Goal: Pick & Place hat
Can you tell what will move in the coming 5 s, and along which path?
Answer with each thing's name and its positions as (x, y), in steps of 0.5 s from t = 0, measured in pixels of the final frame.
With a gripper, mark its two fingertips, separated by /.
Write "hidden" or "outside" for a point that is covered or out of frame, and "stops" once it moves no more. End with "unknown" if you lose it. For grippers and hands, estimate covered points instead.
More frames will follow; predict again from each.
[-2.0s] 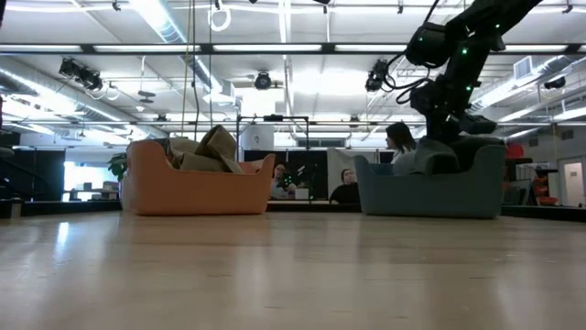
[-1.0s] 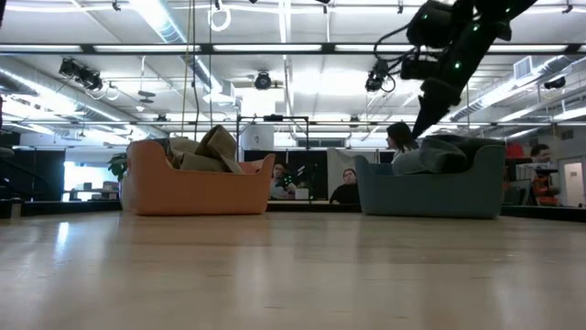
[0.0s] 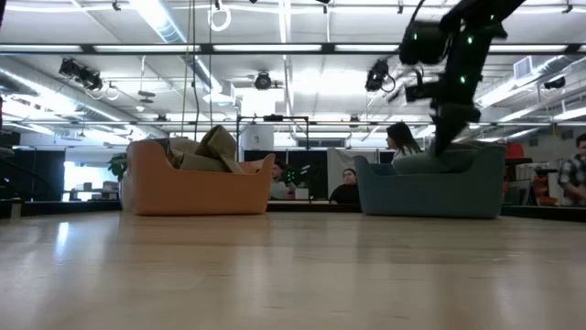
gray fabric hat: (439, 164) (439, 163) (439, 163) (439, 163) (439, 163) (438, 164) (438, 168) (429, 160) (412, 143) (417, 157) (423, 178)
robot's right gripper: (437, 154)/(437, 154) (432, 115)/(432, 115) (453, 152)/(453, 152) (429, 149)/(429, 149) (438, 137)/(438, 136) (436, 144)/(430, 140) (440, 158)/(438, 155) (429, 140)/(429, 140) (405, 128)/(405, 128) (424, 140)/(424, 140) (418, 165)/(418, 165)

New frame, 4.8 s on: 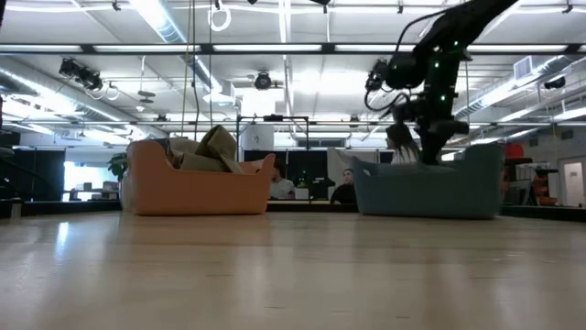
dark gray fabric hat: hidden hidden hidden hidden hidden hidden hidden hidden (570, 103) (544, 66) (483, 35)
robot's right gripper: (428, 163)/(427, 162) (418, 166)/(416, 164) (444, 124)/(439, 121) (485, 47)/(487, 60) (579, 41)/outside outside outside outside outside (583, 22)/(582, 23) outside

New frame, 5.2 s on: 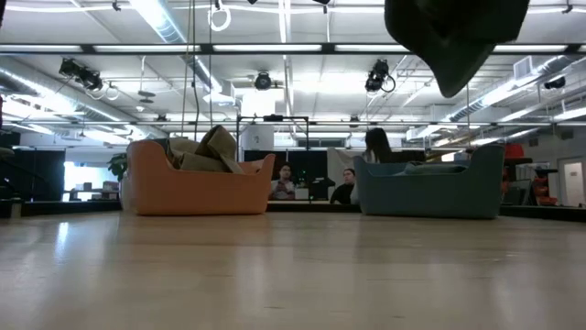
dark gray fabric hat: (453, 30) (438, 67) (442, 105) (447, 130) (449, 141) (451, 152) (450, 157) (447, 159) (445, 160) (441, 160) (436, 158)
robot's left gripper: (329, 1)/outside (329, 1)/outside (329, 1)/outside (329, 1)/outside (329, 3)/outside outside outside stops
robot's right gripper: outside (412, 43)/(412, 42) (425, 84)/(424, 84) (432, 140)/(431, 140) (449, 160)/(441, 158) (450, 136)/(441, 133) (465, 128)/(459, 126) (439, 123)/(439, 122) (468, 135)/(471, 134) (463, 157)/(474, 153) (478, 169)/(478, 169)

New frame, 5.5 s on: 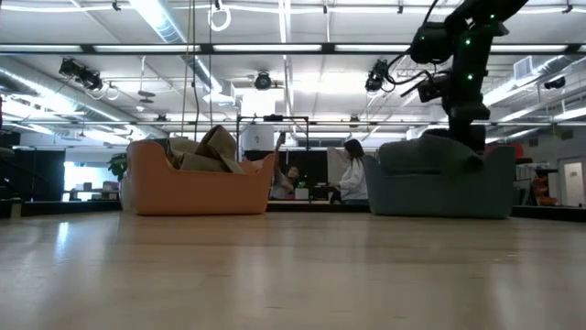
dark gray fabric hat: (430, 157) (437, 161) (442, 165) stops
robot's left gripper: outside outside outside outside outside outside (174, 26)/(169, 8) (162, 45)/(158, 34) (156, 46)/(151, 35) (156, 49)/(150, 39) (156, 53)/(151, 42)
robot's right gripper: (453, 140)/(453, 139) (453, 144)/(453, 143) (464, 149)/(461, 145) (468, 86)/(468, 89) outside outside outside outside/(502, 2) outside (510, 9)/(504, 15) (489, 22)/(484, 28)

